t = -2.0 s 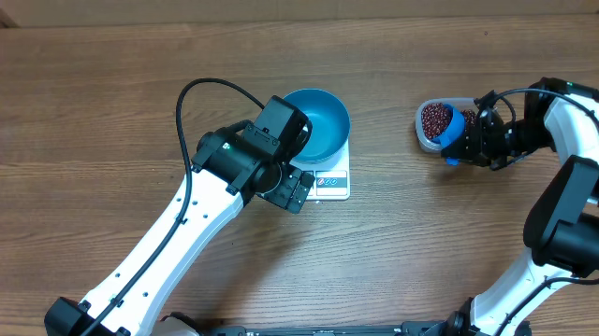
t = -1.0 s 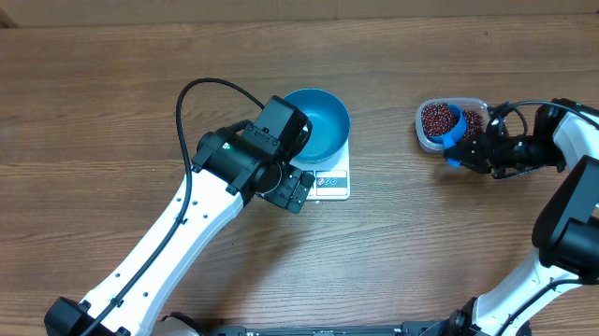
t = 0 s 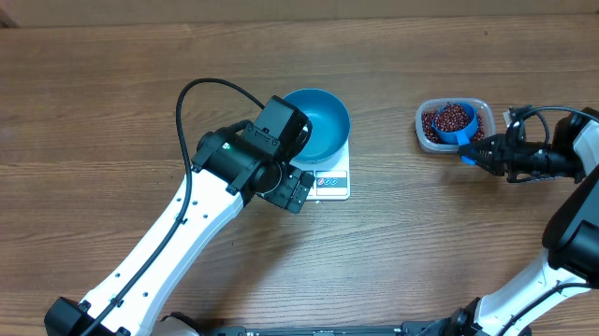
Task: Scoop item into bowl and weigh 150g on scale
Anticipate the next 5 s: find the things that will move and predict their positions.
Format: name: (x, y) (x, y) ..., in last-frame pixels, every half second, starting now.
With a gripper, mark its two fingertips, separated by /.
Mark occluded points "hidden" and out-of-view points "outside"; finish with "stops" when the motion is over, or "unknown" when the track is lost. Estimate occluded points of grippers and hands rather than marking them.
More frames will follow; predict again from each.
blue plastic scoop: (456, 126) (459, 125) (468, 125) (448, 119) (407, 110) (369, 104) (335, 106) (330, 109) (326, 126) (324, 124) (325, 116)
robot's right gripper: (460, 152)/(460, 152) (459, 153)/(459, 153) (477, 153)/(477, 153) (475, 152)/(475, 152) (432, 148)/(432, 148) (381, 136)/(381, 136) (353, 135)/(353, 135) (357, 138)/(357, 138) (348, 142)/(349, 142) (347, 131)/(347, 131) (346, 117)/(346, 117)

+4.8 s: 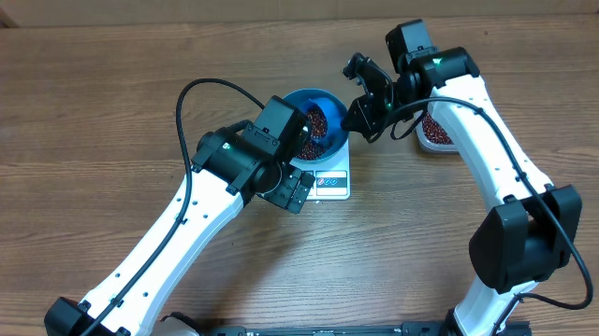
blue plastic scoop: (324, 120) (326, 109) (325, 108) (324, 114) (324, 113) (320, 111) (315, 110) (311, 109) (309, 108) (337, 99) (411, 89)
robot's right gripper: (347, 125)/(347, 125) (348, 115)/(348, 115) (341, 119)/(341, 119) (347, 123)/(347, 123) (346, 124)/(346, 124) (343, 123)/(343, 123) (341, 124)/(341, 124) (340, 121)/(340, 121) (338, 123)/(338, 123) (357, 111)/(357, 111) (425, 112)/(425, 112)

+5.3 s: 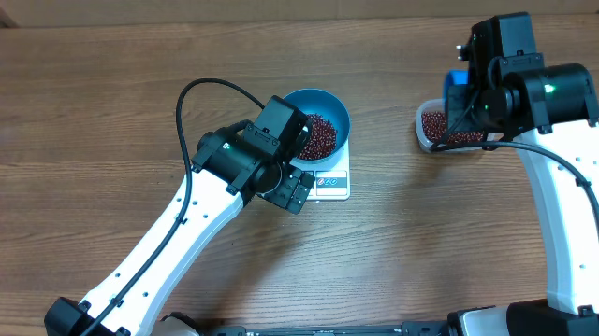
blue plastic scoop: (461, 91) (476, 111) (472, 122) (469, 126) (466, 128) (458, 127) (450, 126) (445, 124) (446, 124) (450, 127) (447, 120)
robot's right gripper: (467, 113)/(467, 113) (479, 121)/(479, 121) (472, 122)/(473, 122) (470, 128)/(470, 128) (470, 129)/(470, 129) (456, 137)/(456, 137) (431, 140)/(431, 140) (438, 139)/(438, 139) (455, 134)/(455, 134) (463, 143)/(463, 143) (472, 143)/(472, 143)

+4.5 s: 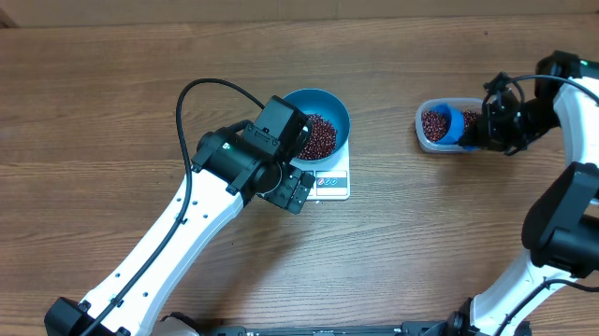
blue plastic scoop: (450, 127) (447, 120) (444, 112) (426, 105) (357, 67) (335, 100) (331, 103) (331, 98) (331, 98) (328, 103) (326, 107)
robot's right gripper: (463, 143)/(463, 143) (472, 143)/(472, 143) (487, 142)/(487, 142) (451, 126)/(451, 126) (388, 90)/(388, 90) (364, 113)/(364, 113) (354, 114)/(354, 114) (355, 112)/(355, 112) (355, 110)/(355, 110) (350, 115)/(350, 115) (350, 117)/(350, 117)

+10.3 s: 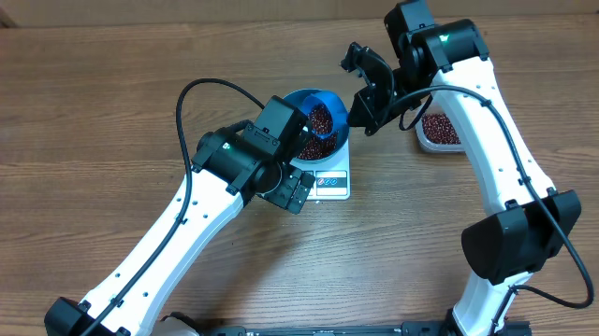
blue plastic scoop: (328, 114) (330, 114) (330, 117) (330, 117) (330, 117) (330, 117) (328, 118) (405, 107) (468, 100) (475, 109) (475, 114)
robot's right gripper: (354, 121)/(354, 121) (356, 120)/(356, 120) (357, 122)/(357, 122) (357, 122)/(357, 122) (357, 123)/(357, 123) (357, 123)/(357, 123) (355, 123)/(355, 123) (399, 111)/(399, 111) (498, 112)/(498, 112) (476, 117)/(476, 117) (474, 120)/(474, 120)

